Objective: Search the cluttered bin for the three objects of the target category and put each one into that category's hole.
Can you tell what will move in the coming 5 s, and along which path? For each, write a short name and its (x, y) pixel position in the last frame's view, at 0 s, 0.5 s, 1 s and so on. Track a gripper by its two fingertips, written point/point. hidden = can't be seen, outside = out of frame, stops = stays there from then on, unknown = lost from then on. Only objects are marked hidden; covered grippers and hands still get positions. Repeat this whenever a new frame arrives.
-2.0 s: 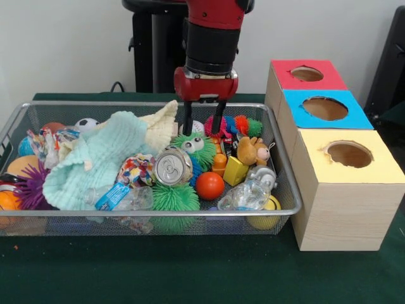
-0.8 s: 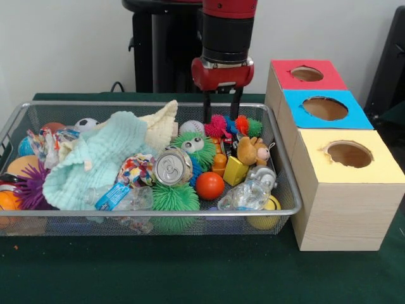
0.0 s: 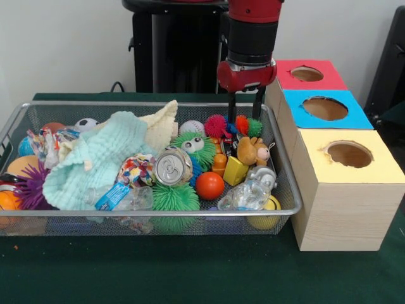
gripper: (252, 119)/(235, 123) (252, 120)/(235, 124) (253, 121)/(236, 126) (259, 130)/(242, 134) (260, 138)/(242, 142) (246, 145)/(227, 148) (244, 147)/(225, 150) (255, 147)/(236, 151) (264, 146)/(246, 150) (264, 150)/(246, 155) (261, 154)/(243, 159)

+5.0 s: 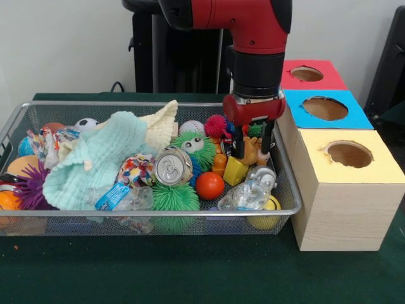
brown plush monkey: (253, 152) (250, 152) (244, 154) (242, 153) (245, 156) (247, 158) (247, 158) (247, 158) (248, 158) (248, 163) (249, 164)
yellow toy cheese wedge: (235, 171) (234, 171) (230, 172) (226, 174) (225, 174) (225, 174) (225, 174) (225, 174) (224, 174) (222, 174) (220, 174)
gripper: (261, 154)/(243, 159) (253, 154)/(235, 158) (244, 156)/(230, 158) (232, 156)/(232, 156) (230, 153)/(230, 153) (225, 139)/(215, 141) (232, 137)/(212, 140) (243, 138)/(224, 142) (258, 150)/(241, 154) (256, 157)/(239, 161) (255, 159)/(238, 163)

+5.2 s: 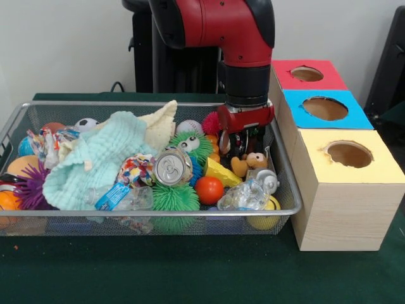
brown plush monkey: (249, 164) (247, 163) (246, 162) (247, 163) (248, 166) (248, 170) (248, 172) (245, 165) (240, 145) (243, 120) (255, 92)
gripper: (255, 157)/(238, 161) (254, 151)/(236, 155) (256, 152)/(238, 156) (255, 158)/(238, 162) (255, 162)/(241, 165) (250, 167)/(250, 167) (250, 165)/(250, 165) (242, 140)/(242, 140) (244, 114)/(244, 114) (253, 88)/(253, 88) (275, 60)/(275, 60)

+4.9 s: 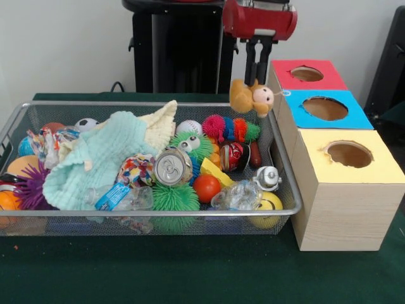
brown plush monkey: (251, 98) (273, 71) (294, 66) (308, 69) (305, 73) (302, 70) (303, 69) (304, 69) (307, 75) hidden hidden
gripper: (253, 88)/(253, 88) (276, 60)/(276, 60) (295, 55)/(295, 55) (310, 59)/(310, 59) (304, 68)/(304, 68) (290, 67)/(290, 67) (292, 63)/(292, 63) (296, 62)/(296, 62) (299, 61)/(285, 61) (300, 61)/(284, 60) (299, 52)/(283, 52)

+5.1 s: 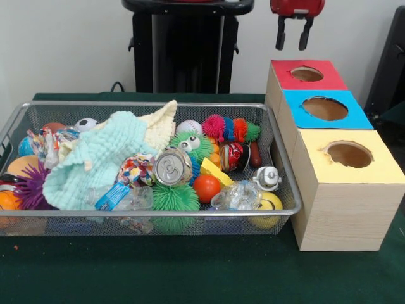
gripper: (298, 48)/(281, 48) (286, 34)/(267, 34) (259, 45)/(236, 44) (217, 61)/(192, 61) (173, 78)/(147, 80) (131, 99)/(104, 101) (93, 121)/(66, 125) (68, 115)/(43, 118) (87, 111)/(64, 115) (113, 104)/(91, 108) (123, 103)/(102, 107)

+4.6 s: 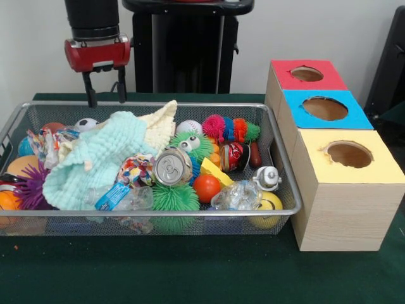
mint green cloth: (98, 162) (98, 162) (98, 162) (100, 163) (103, 165) (99, 166) (93, 166) (89, 167) (90, 172) (88, 177) (87, 177)
pale yellow cloth: (130, 132) (130, 132) (130, 132) (130, 132) (131, 134) (129, 135) (122, 135) (118, 135) (122, 139) (121, 143) (120, 143)
yellow toy cheese wedge: (215, 174) (215, 174) (215, 174) (215, 174) (215, 174) (215, 174) (215, 174) (216, 174) (220, 174) (225, 175) (225, 175)
gripper: (119, 104)/(97, 108) (123, 103)/(102, 107) (126, 105)/(105, 110) (154, 134)/(135, 141) (167, 151)/(149, 158) (158, 152)/(138, 160) (125, 138)/(104, 144) (115, 133)/(94, 138) (135, 163)/(118, 169) (131, 177)/(117, 182) (124, 179)/(120, 181)

